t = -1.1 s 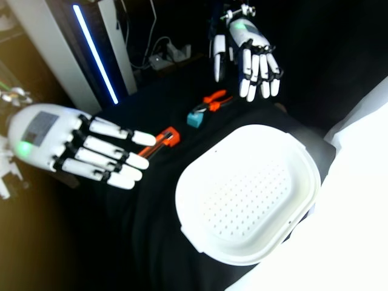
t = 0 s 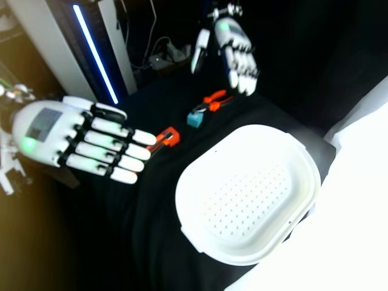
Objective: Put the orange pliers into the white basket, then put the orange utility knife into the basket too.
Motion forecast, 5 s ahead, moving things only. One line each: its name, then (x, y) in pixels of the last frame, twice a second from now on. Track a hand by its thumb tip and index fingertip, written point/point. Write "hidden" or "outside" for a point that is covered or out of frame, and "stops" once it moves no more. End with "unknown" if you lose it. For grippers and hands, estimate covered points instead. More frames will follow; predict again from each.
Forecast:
orange pliers: (212, 102) (212, 102) (210, 100) (212, 84) (227, 77) (256, 110) (252, 157) (242, 174) stops
orange utility knife: (149, 153) (149, 153) (149, 153) (149, 153) (149, 153) (149, 153) (149, 153) (149, 153) (149, 153) (148, 153) (156, 148)
left hand: (125, 118)/(155, 141) (125, 121)/(155, 144) (126, 122)/(157, 143) (126, 123)/(156, 144) (125, 125)/(155, 147) (126, 126)/(156, 149) (127, 128)/(157, 149) (127, 125)/(159, 146) (131, 133)/(164, 154) (138, 145)/(164, 156) (153, 139)/(175, 143)
right hand: (193, 72)/(233, 87) (193, 93)/(223, 112) (201, 99)/(216, 111) (202, 86)/(215, 94) (216, 77)/(227, 88) (241, 109)/(256, 125) (236, 141)/(263, 168) (225, 122)/(275, 147) (219, 91)/(273, 99) (218, 83)/(266, 84) (222, 83)/(267, 85)

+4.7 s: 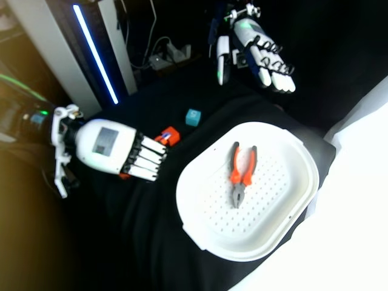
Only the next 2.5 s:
orange utility knife: (148, 153) (162, 144) (176, 134) (192, 157) (208, 179) (221, 198)
left hand: (141, 147)/(162, 153) (161, 133)/(184, 136) (182, 118)/(205, 119) (191, 114)/(221, 116) (200, 110)/(238, 114) (207, 106)/(251, 112)

